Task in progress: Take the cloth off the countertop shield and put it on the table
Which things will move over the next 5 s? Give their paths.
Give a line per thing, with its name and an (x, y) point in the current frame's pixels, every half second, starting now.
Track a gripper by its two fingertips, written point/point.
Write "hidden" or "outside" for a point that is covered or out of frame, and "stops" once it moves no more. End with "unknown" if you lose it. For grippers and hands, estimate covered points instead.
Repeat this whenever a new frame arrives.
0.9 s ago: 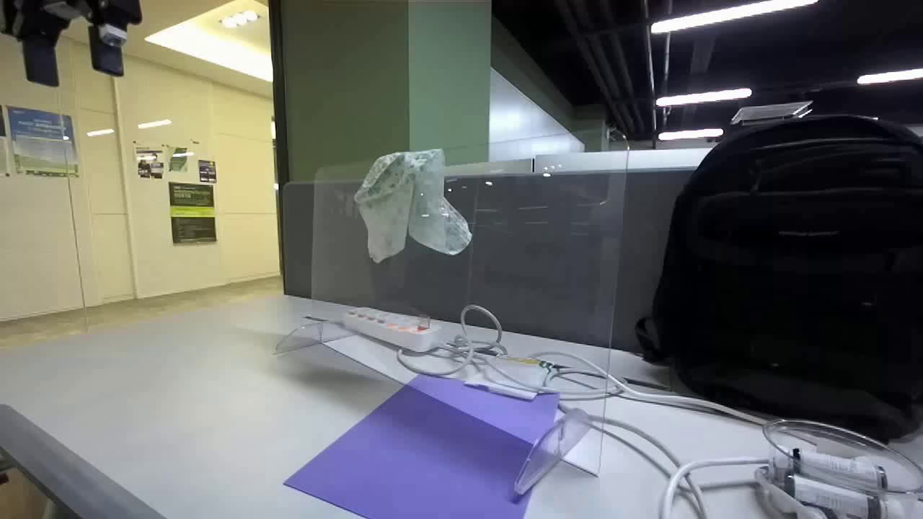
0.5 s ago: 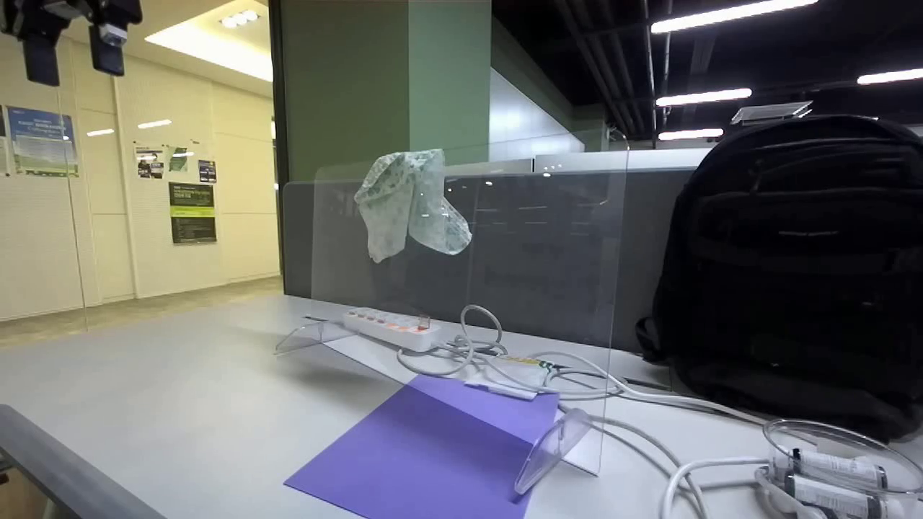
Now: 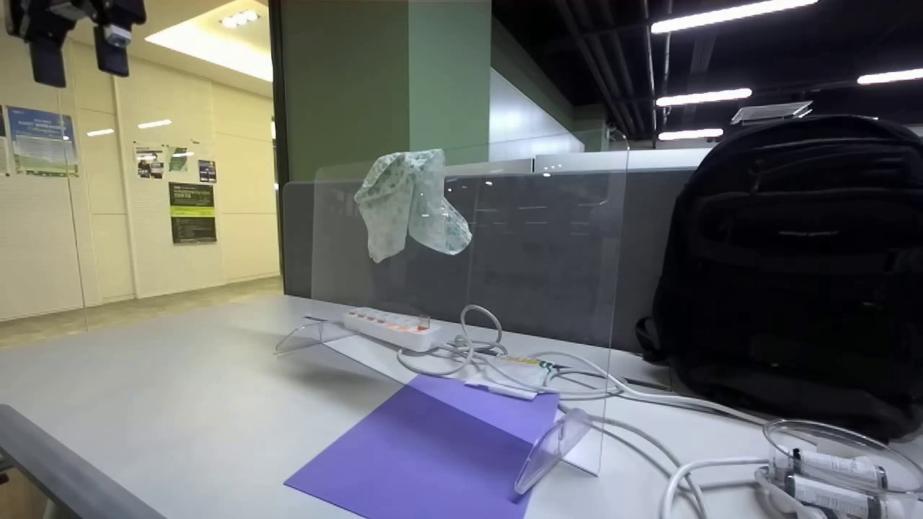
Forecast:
gripper: (115, 73)/(55, 83) (183, 60)/(145, 77) (240, 40)/(209, 57) (309, 46)/(273, 60) (377, 68)/(335, 92) (399, 86)/(356, 107) (399, 86)/(356, 107) (404, 120)/(359, 137) (399, 148)/(352, 154) (427, 142)/(381, 149) (443, 145)/(401, 155)

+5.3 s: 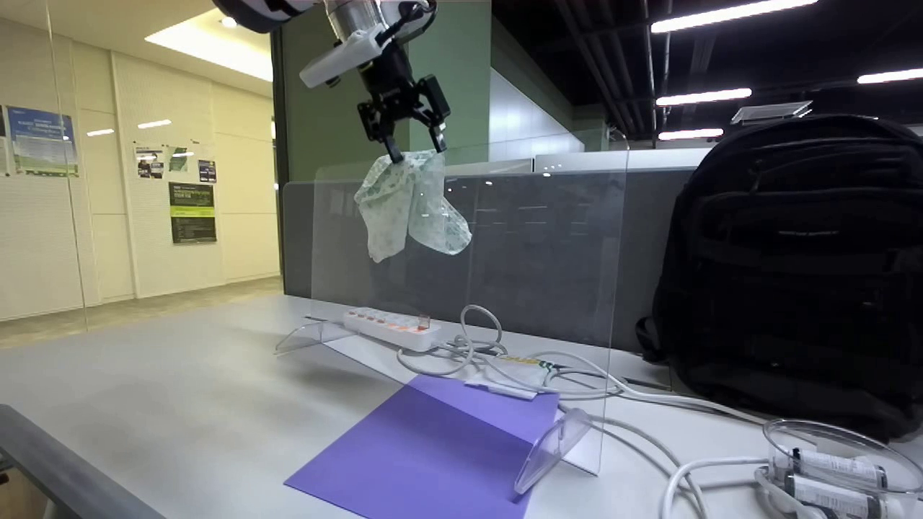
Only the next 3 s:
green patterned cloth: (411, 203) (411, 203) (412, 203) (411, 202) (410, 200) (399, 236) (372, 358)
gripper: (441, 151)/(400, 162) (439, 164)/(402, 174) (427, 185)/(411, 188) (409, 190)/(409, 190) (392, 204)/(391, 204) (373, 242)/(372, 242) (365, 278)/(364, 278)

